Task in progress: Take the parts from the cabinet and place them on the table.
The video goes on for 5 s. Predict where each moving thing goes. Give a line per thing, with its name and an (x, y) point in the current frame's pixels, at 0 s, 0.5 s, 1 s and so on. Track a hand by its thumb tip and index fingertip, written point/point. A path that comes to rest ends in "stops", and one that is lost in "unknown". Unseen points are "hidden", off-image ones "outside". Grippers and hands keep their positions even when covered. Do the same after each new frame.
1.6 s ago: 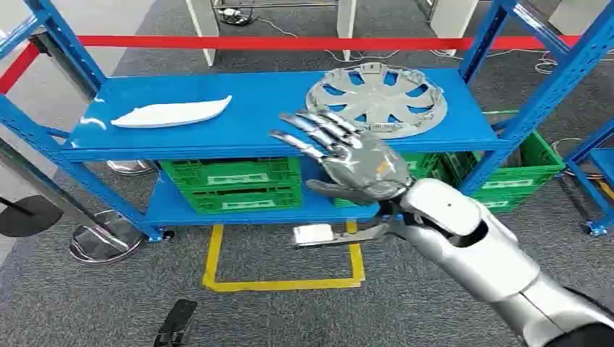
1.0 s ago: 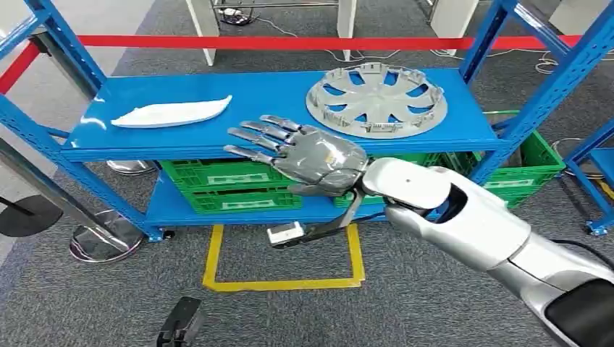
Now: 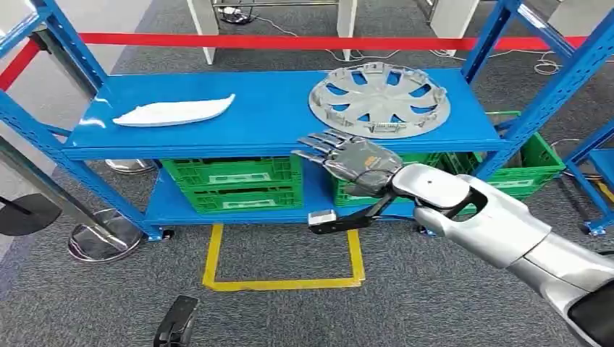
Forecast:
gray plastic hubcap: (380, 101) (372, 101) (365, 102) (368, 102) (371, 102) (370, 102) (364, 101) (371, 104) (369, 107) (378, 115) (370, 122)
right robot hand: (346, 190)/(293, 151) (343, 190)/(308, 144) (340, 190)/(324, 137) (337, 189)/(316, 138) (335, 189)/(307, 139) (332, 188)/(299, 140) (327, 187)/(294, 140) (324, 188)/(292, 141) (323, 189)/(290, 141) (324, 190)/(292, 143) (325, 189)/(295, 142)

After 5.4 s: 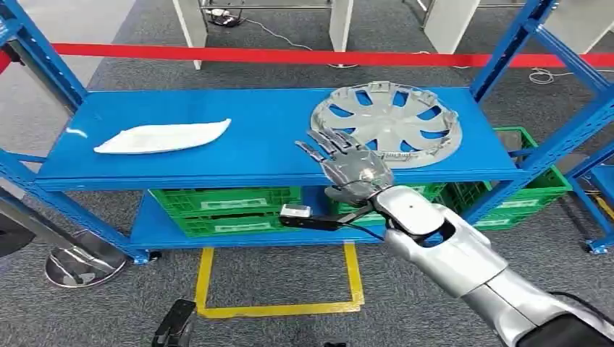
gray plastic hubcap: (386, 126) (383, 126) (380, 126) (376, 129) (371, 136) (366, 143) (380, 148) (364, 148) (379, 150) (364, 150) (374, 151)
right robot hand: (326, 190)/(296, 143) (339, 186)/(313, 139) (352, 183)/(329, 135) (359, 181)/(339, 134) (358, 182)/(341, 136) (357, 183)/(342, 139) (355, 182)/(339, 142) (359, 182)/(345, 148) (357, 182)/(342, 150) (370, 185)/(366, 153) (377, 187)/(373, 160)

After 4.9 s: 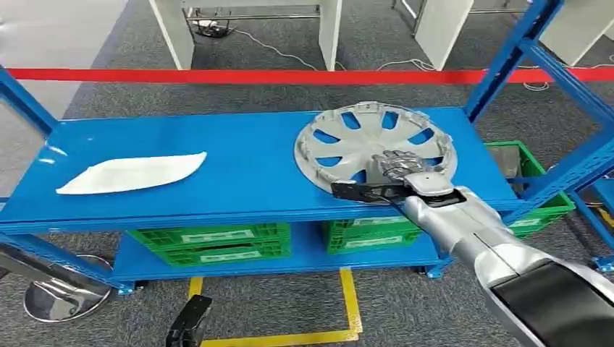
gray plastic hubcap: (375, 151) (371, 150) (376, 150) (373, 148) (362, 135) (350, 115) (338, 96) (338, 45) (310, 18) (263, 9) (216, 0)
right robot hand: (377, 186)/(374, 158) (375, 189)/(369, 168) (381, 192)/(376, 174) (380, 191)/(375, 176) (374, 183)/(369, 166) (367, 170)/(361, 151) (361, 158)/(354, 136) (358, 118)/(353, 99) (345, 107)/(339, 87) (326, 115)/(316, 92) (306, 123)/(294, 97)
left robot hand: outside outside outside (224, 322)/(197, 341) (224, 325)/(196, 343) (224, 330)/(194, 345) (224, 335)/(193, 346) (218, 336)/(189, 346) (215, 336)/(186, 346) stops

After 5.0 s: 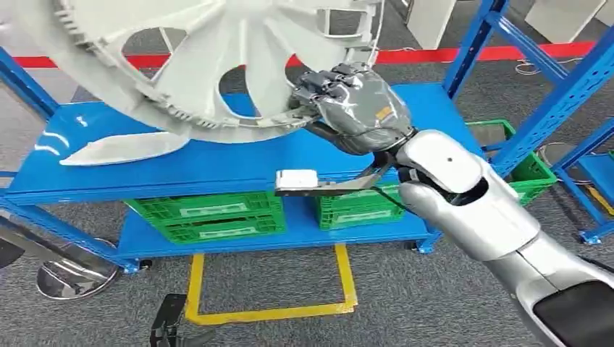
gray plastic hubcap: (216, 0) (212, 1) (208, 1) (203, 2) (206, 1) (208, 0) (219, 0) (235, 0) (245, 0) (251, 0) (259, 0)
right robot hand: (306, 123)/(294, 97) (305, 125)/(292, 98) (304, 127)/(290, 99) (303, 128)/(288, 100) (306, 127)/(292, 98) (310, 125)/(296, 96) (315, 122)/(303, 94) (322, 118)/(314, 92) (326, 116)/(318, 91) stops

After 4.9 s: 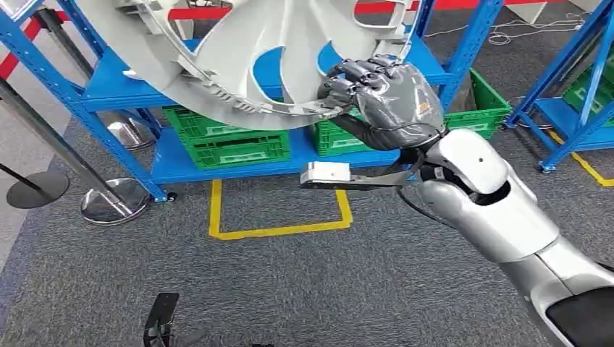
gray plastic hubcap: (255, 0) (272, 0) (289, 0) (304, 0) (332, 0) (379, 0) (434, 0) (478, 0) (508, 3) (524, 10) (557, 15)
right robot hand: (328, 115)/(320, 91) (329, 112)/(326, 88) (331, 109)/(332, 86) (341, 106)/(342, 83) (358, 103)/(360, 81) (386, 100)/(392, 78) (420, 101)/(428, 80) (449, 107)/(461, 85) (470, 115)/(484, 91) (484, 123)/(496, 101) (504, 127)/(517, 108)

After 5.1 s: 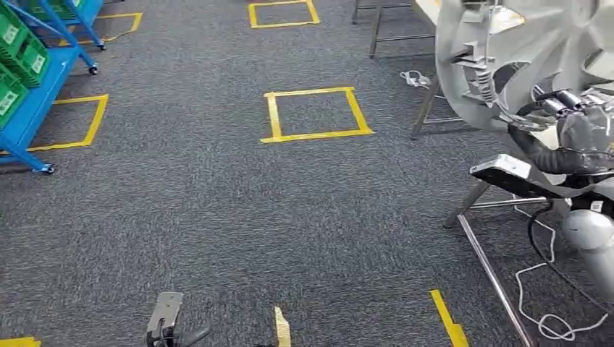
gray plastic hubcap: (564, 15) (543, 26) (558, 34) (582, 56) (593, 89) (604, 122) (588, 141) (532, 140) (499, 142) (500, 150) (481, 161)
right robot hand: (508, 127)/(522, 109) (502, 135)/(508, 117) (508, 140)/(514, 123) (530, 153)/(537, 135) (541, 175)/(548, 158) (553, 196)/(559, 182) (545, 208)/(551, 195) (506, 206)/(512, 192) (484, 207)/(489, 192) (487, 211)/(492, 197) (486, 215)/(493, 185)

